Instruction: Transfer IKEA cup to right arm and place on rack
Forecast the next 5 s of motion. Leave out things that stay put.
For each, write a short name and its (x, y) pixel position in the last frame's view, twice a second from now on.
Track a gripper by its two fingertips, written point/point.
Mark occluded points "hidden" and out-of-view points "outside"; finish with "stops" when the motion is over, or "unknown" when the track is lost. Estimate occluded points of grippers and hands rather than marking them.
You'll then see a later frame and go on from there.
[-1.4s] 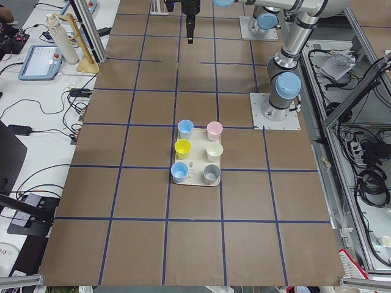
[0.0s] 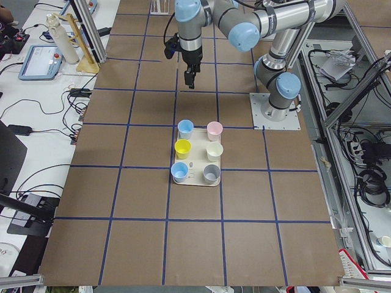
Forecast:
robot's left gripper: (192, 91)/(198, 76) (198, 136)/(204, 119) (200, 169)/(206, 151) (205, 186)/(210, 168) (205, 190)/(211, 171) (205, 191)/(211, 173) (206, 189)/(211, 173) (208, 184)/(210, 177) (210, 179)/(210, 178) (211, 171)/(211, 171) (206, 143)/(207, 142)

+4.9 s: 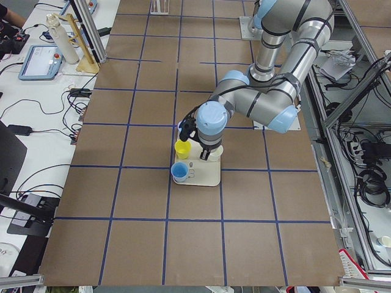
robot's left gripper: (209, 150)/(209, 150) (194, 97)/(194, 97) (187, 46)/(187, 45) (187, 4)/(187, 3) outside outside outside stops

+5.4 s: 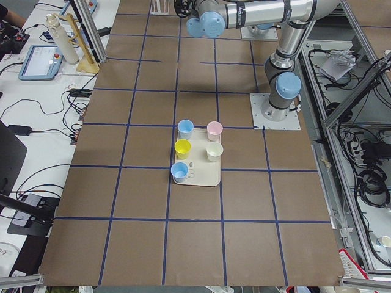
robot's left gripper: outside outside outside (196, 2)/outside (196, 11)/outside (196, 33)/(195, 14) (186, 54)/(188, 38) (177, 44)/(180, 33) (179, 36)/(181, 25) (177, 40)/(178, 28) (179, 47)/(179, 35)

